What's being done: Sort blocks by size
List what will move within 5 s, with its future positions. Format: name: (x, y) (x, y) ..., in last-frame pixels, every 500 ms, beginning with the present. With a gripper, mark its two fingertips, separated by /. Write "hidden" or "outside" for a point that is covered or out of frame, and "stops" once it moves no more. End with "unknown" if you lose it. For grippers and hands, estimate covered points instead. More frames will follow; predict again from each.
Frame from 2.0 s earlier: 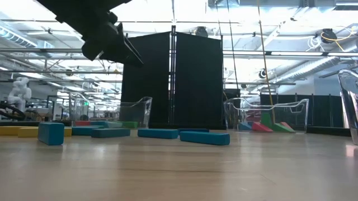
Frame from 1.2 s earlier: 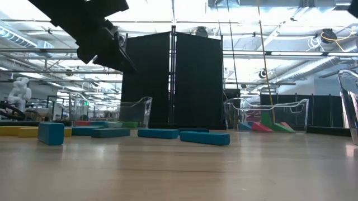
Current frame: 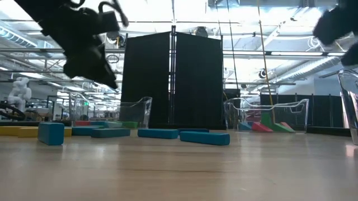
yellow rectangular block: (17, 131) (17, 131) (17, 131) (12, 132) (10, 132) (14, 129) (27, 124) (40, 118) (70, 102) (104, 103) (125, 97)
yellow rectangular block: (45, 132) (45, 132) (45, 132) (45, 133) (44, 133) (46, 133) (52, 133) (57, 134) stops
teal rectangular block: (51, 133) (51, 133) (51, 133) (51, 133) (51, 133) (52, 134) (55, 134) (59, 135) stops
robot's left gripper: (116, 79)/(117, 87) (85, 96)/(82, 104) (45, 111)/(36, 121) (29, 125)/(11, 133) (28, 110)/(11, 109) (9, 124)/outside outside (15, 133)/(7, 134) (76, 99)/(72, 100) (105, 108)/(102, 110) (124, 99)/(121, 102)
robot's right gripper: outside (308, 23)/(303, 35) (292, 29)/(289, 39) (287, 23)/(283, 35) (287, 23)/(284, 35) (286, 23)/(283, 34) (285, 22)/(282, 34) (266, 33)/(266, 42) (199, 51)/(207, 61) (150, 69)/(162, 81) (139, 76)/(151, 88)

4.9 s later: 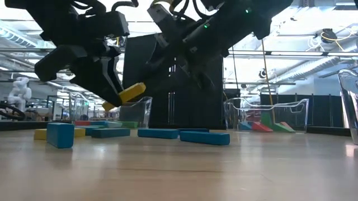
yellow rectangular block: (124, 97) (130, 97) (135, 97) (153, 93) (211, 60) (280, 26) hidden hidden hidden hidden hidden
robot's left gripper: (124, 100)/(121, 103) (133, 92)/(131, 95) (135, 90)/(133, 93) (130, 93)/(125, 100) (109, 97)/(107, 104) (106, 88)/(106, 94) (107, 88)/(108, 94) (104, 91)/(107, 96) (91, 98)/(94, 104) (84, 102)/(89, 108) (85, 113)/(96, 119)
robot's right gripper: (141, 79)/(153, 91) (136, 75)/(148, 88) (140, 79)/(145, 84) (156, 87)/(158, 89) (213, 46)/(215, 49) (306, 12)/(304, 17) outside outside outside outside outside

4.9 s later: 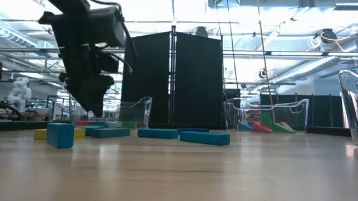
green rectangular block: (89, 129) (89, 129) (90, 129) (86, 128) (63, 122) (33, 127) (25, 130) (22, 130) stops
robot's left gripper: (89, 110)/(100, 116) (83, 125)/(95, 130) (85, 127)/(93, 131) (94, 126)/(98, 129) (123, 105)/(123, 106) (116, 95)/(117, 96) (53, 102)/(66, 111) (20, 120)/(44, 130) (26, 128)/(46, 137) (28, 124)/(44, 133) (35, 131)/(45, 137)
robot's right gripper: outside outside outside outside outside/(312, 13) (292, 10)/(297, 26) (291, 14)/(296, 29) (296, 19)/(299, 34) stops

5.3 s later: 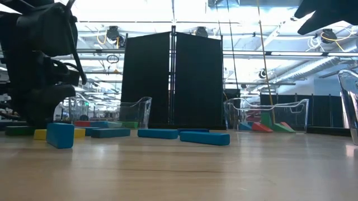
green rectangular block: (22, 131) (78, 106) (133, 68) (164, 62) (176, 67) (182, 71) (187, 68) (213, 56) (263, 44) (319, 37) hidden
robot's left gripper: (41, 132)/(48, 135) (86, 106)/(90, 107) (140, 64)/(142, 67) (172, 56)/(173, 60) (185, 63)/(187, 67) (190, 64)/(192, 68) (190, 61)/(193, 66) (180, 64)/(184, 68) (169, 71)/(172, 75) (145, 84)/(147, 90) (137, 89)/(138, 96)
robot's right gripper: (296, 19)/(299, 33) (288, 25)/(294, 39) (227, 42)/(236, 56) (202, 53)/(213, 66) (185, 51)/(195, 66) (182, 61)/(189, 71) (185, 65)/(187, 68) (211, 51)/(213, 53) (263, 39)/(264, 42) (335, 27)/(333, 32) outside

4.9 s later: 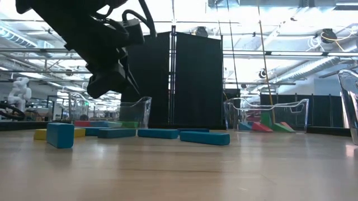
teal rectangular block: (92, 132) (92, 132) (92, 132) (92, 132) (92, 132) (92, 132) (93, 132) (110, 123) (136, 109) (160, 97) (185, 85)
robot's left gripper: (137, 89)/(138, 96) (137, 89)/(138, 96) (132, 102)/(134, 108) (110, 99)/(109, 108) (100, 110)/(90, 116) (103, 121)/(92, 124) (97, 133)/(89, 136) (109, 128)/(106, 130) (159, 89)/(159, 90) (183, 71)/(183, 71) (192, 80)/(193, 82)
robot's right gripper: outside outside outside outside outside outside outside (282, 1)/(282, 15) (240, 50)/(247, 60) (212, 56)/(219, 69) (202, 69)/(210, 81)

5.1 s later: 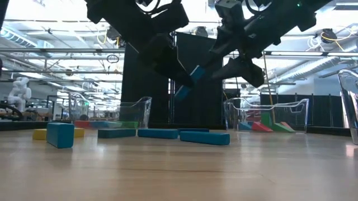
teal rectangular block: (190, 83) (198, 81) (206, 79) (215, 79) (299, 37) hidden hidden hidden hidden hidden hidden
robot's left gripper: (192, 81)/(193, 82) (199, 79)/(200, 80) (199, 77)/(201, 78) (187, 85)/(189, 88) (179, 95)/(180, 99) (180, 91)/(183, 96) (183, 89)/(186, 94) (184, 88)/(187, 93) (184, 91)/(186, 96) (185, 96)/(189, 100) (185, 121)/(190, 127)
robot's right gripper: (201, 67)/(208, 80) (200, 66)/(207, 79) (205, 74)/(207, 77) (223, 71)/(224, 74) (306, 30)/(304, 36) outside outside outside outside outside outside

